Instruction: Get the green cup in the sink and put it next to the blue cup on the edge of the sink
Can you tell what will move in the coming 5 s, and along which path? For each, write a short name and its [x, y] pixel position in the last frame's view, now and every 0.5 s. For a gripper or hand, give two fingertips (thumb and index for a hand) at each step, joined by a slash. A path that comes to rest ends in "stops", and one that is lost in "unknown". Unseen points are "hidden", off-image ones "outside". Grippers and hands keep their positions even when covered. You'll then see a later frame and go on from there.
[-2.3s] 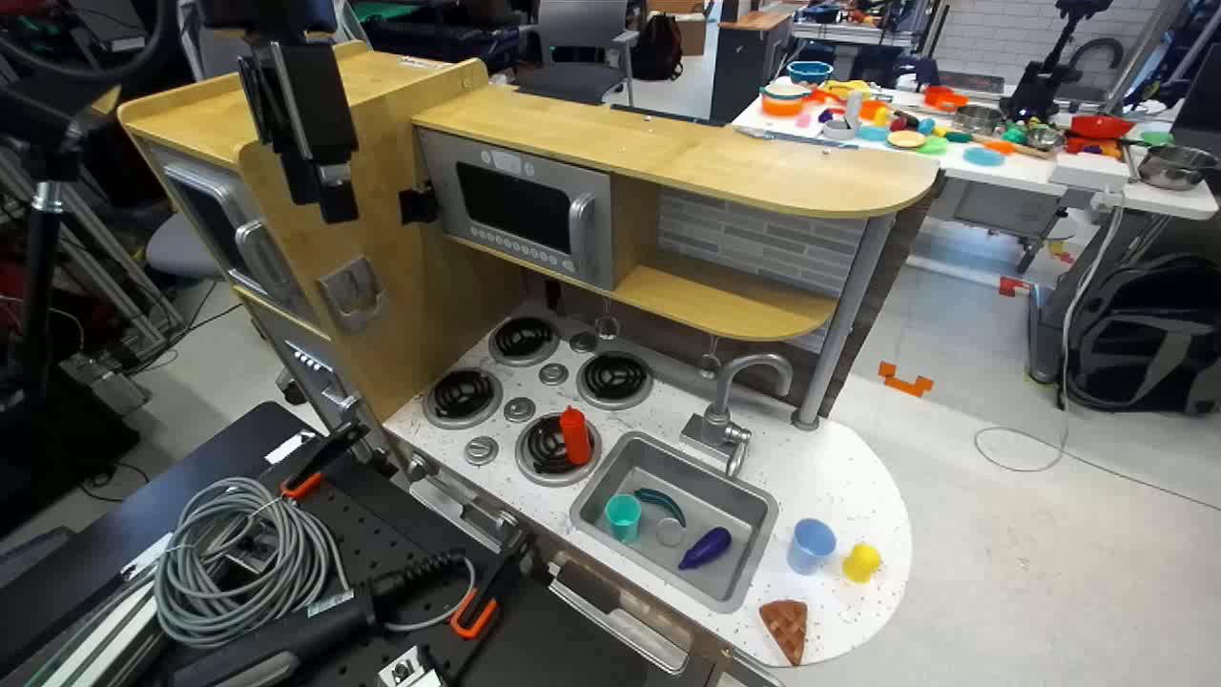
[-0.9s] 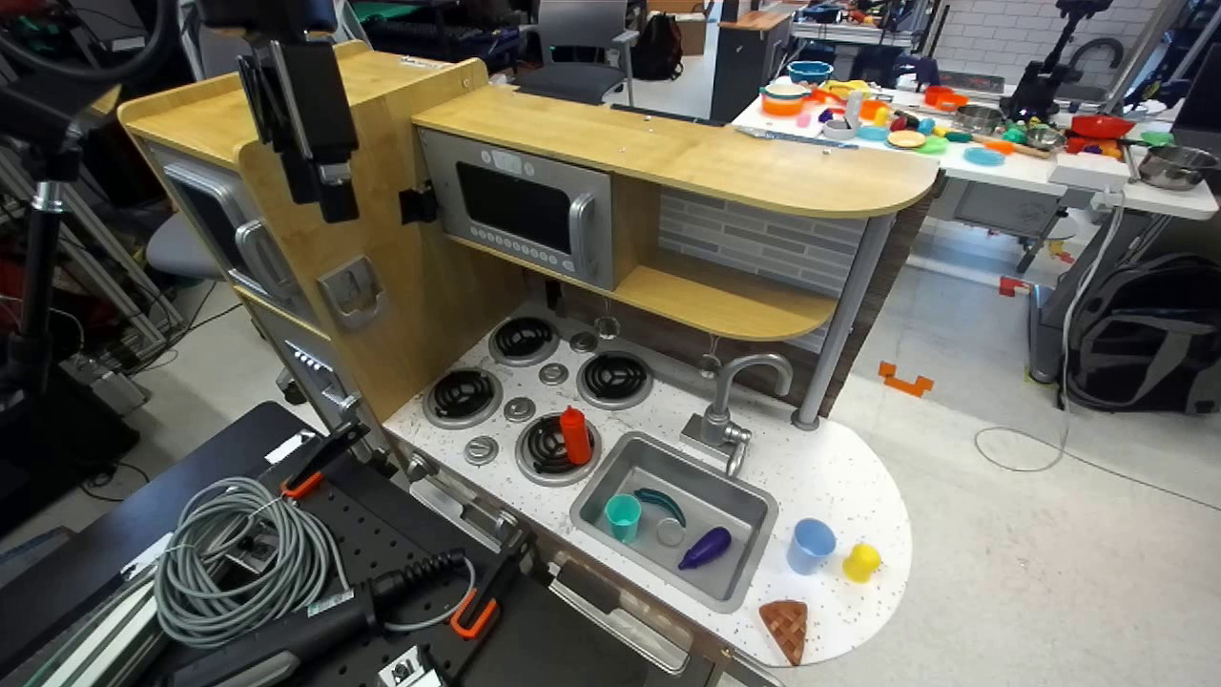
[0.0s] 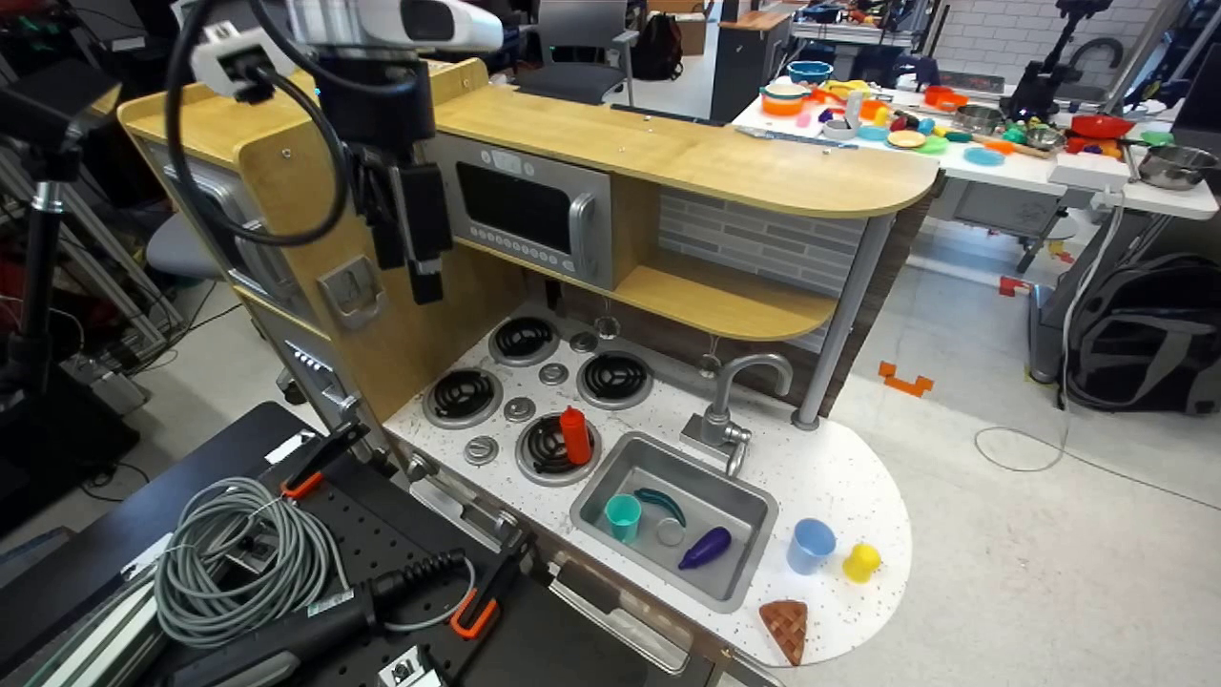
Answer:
gripper: [429, 302]/[394, 271] [510, 409]/[471, 368] [574, 483]/[528, 442] [612, 526]/[569, 479] [649, 522]/[605, 479] [680, 532]/[631, 496] [676, 537]/[628, 504] [672, 525]/[624, 496] [667, 530]/[620, 502] [669, 536]/[621, 509] [666, 544]/[622, 519]

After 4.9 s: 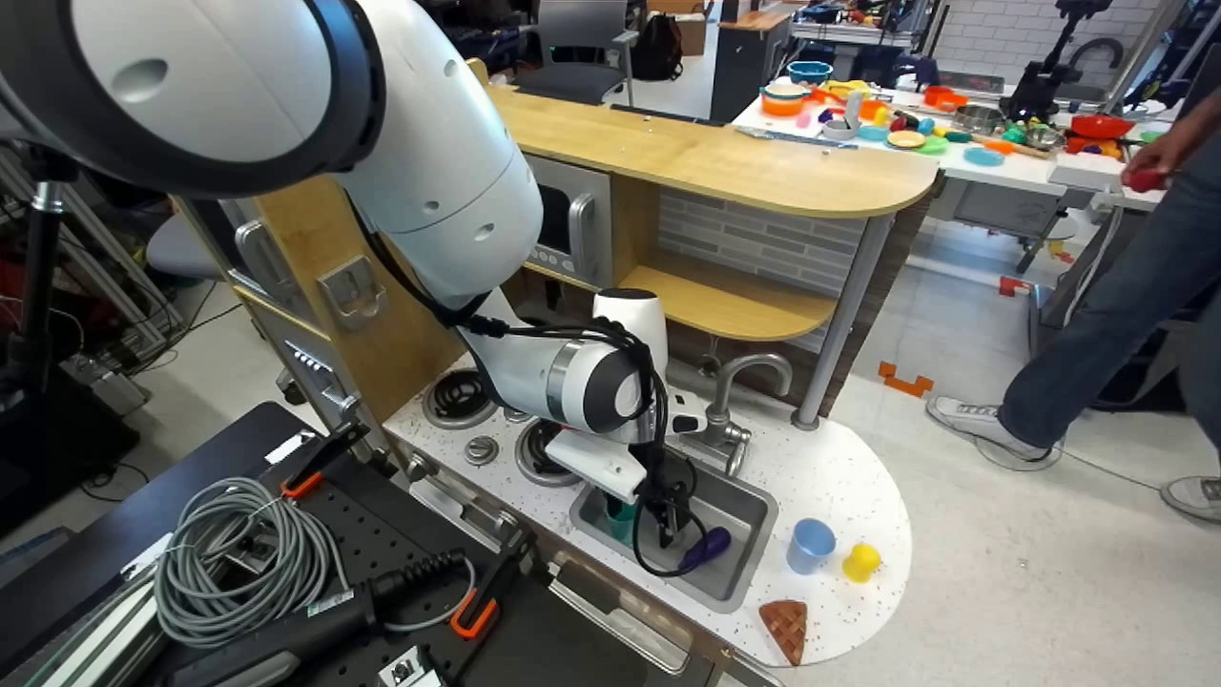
green plastic cup: [622, 515] [632, 515] [642, 514] [654, 510] [673, 496] [686, 493] [696, 478] [714, 441] [744, 458] [757, 475] [761, 490]
gripper: [668, 543]/[620, 516] [657, 542]/[632, 528] [651, 529]/[647, 527] [672, 514]/[670, 512] [688, 501]/[686, 498] [694, 506]/[693, 503] [706, 500]/[706, 497] [706, 453]/[707, 450] [739, 469]/[740, 466] [754, 485]/[756, 483] [748, 504]/[750, 501]

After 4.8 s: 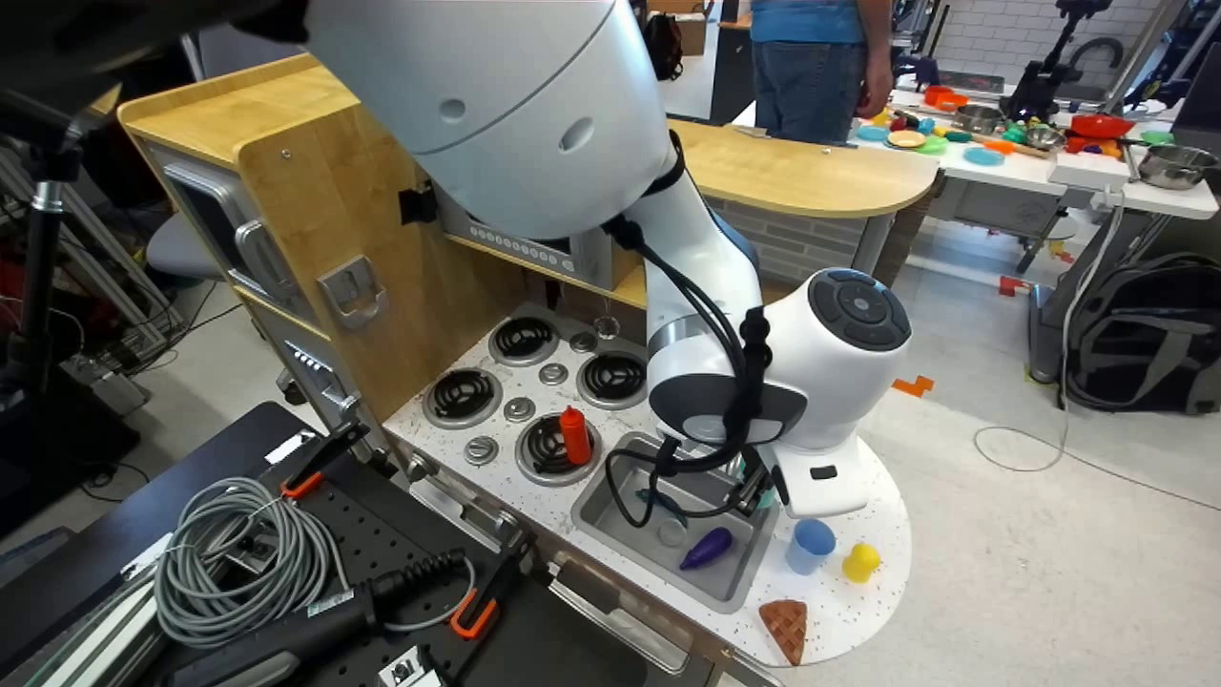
green plastic cup: [761, 485] [762, 497] [776, 515] [782, 557] [777, 579] [774, 579] [782, 565] stops
human hand on the left: [857, 105]/[857, 118] [851, 103]/[852, 116] [858, 105]/[860, 118] [894, 131]/[901, 145] [933, 161]/[938, 177] [988, 188]/[996, 203] [1054, 196]/[1064, 210] outside outside outside outside
gripper: [751, 492]/[753, 490] [749, 501]/[751, 499] [766, 523]/[767, 521] [763, 561]/[765, 558] [752, 580]/[754, 578] [741, 572]/[743, 570] [768, 565]/[770, 563] [764, 553]/[771, 544] [752, 563]/[783, 524] [692, 563]/[726, 507] [632, 563]/[647, 501]

